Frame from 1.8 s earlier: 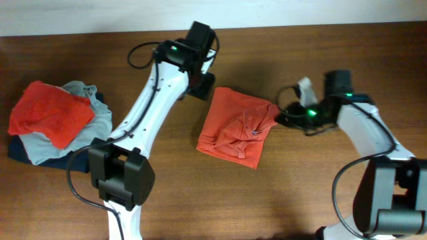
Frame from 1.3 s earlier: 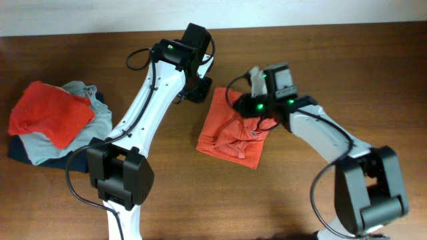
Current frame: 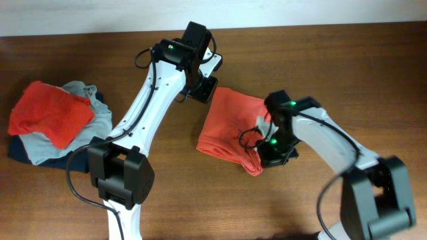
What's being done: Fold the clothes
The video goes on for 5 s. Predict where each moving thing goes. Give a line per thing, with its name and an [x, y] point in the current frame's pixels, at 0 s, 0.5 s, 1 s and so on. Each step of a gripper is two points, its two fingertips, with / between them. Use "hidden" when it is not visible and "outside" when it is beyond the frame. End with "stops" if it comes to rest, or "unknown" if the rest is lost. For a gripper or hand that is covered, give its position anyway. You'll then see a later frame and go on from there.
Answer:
red t-shirt: [236, 128] [236, 128] [237, 131] [229, 134] [225, 133] [222, 133] [231, 134] [244, 134] [244, 134] [246, 135] [247, 138]
robot's left gripper: [198, 92]/[210, 96] [217, 111]/[226, 115] [215, 122]/[223, 126] [202, 131]/[216, 136] [197, 127]/[211, 131] [197, 125]/[212, 130] [192, 123]/[206, 127] [198, 111]/[217, 115] [210, 126]/[230, 121] [223, 130]/[237, 122] [232, 131]/[233, 130]
robot's right gripper: [262, 167]/[264, 166] [260, 121]/[266, 121] [279, 137]/[283, 138] [248, 144]/[253, 143] [269, 152]/[272, 151] [239, 144]/[242, 144] [263, 148]/[264, 148] [255, 139]/[273, 139] [252, 126]/[268, 132] [252, 130]/[266, 137] [256, 134]/[270, 140]

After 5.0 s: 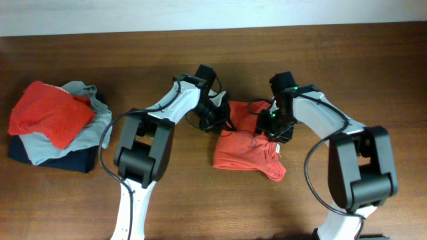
red t-shirt: [247, 138] [173, 95] [91, 102] [58, 109] [58, 113] [60, 116] [58, 116] [56, 116] stops
robot's left gripper: [232, 131]/[233, 130] [159, 88]/[162, 87] [63, 100]/[65, 97] [21, 125]/[24, 120] [1, 127]/[11, 115] [41, 129]/[41, 129] [60, 81]/[79, 82] [94, 85]/[133, 103] stops
robot's right gripper: [256, 134]/[270, 140] [267, 102]/[283, 105] [267, 105]/[284, 109] [267, 106]/[284, 109] [268, 107]/[284, 111] [268, 107]/[284, 111] [273, 70]/[297, 69] [293, 106]/[332, 97] [297, 100]/[337, 93] [314, 145]/[351, 146] [302, 161]/[334, 162]

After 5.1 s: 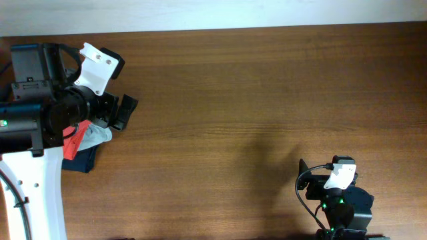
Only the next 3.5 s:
robot's left gripper: [96, 85]/[134, 102] [96, 85]/[134, 103] [81, 119]/[127, 136] [114, 155]/[150, 168] [118, 147]/[153, 158] stops

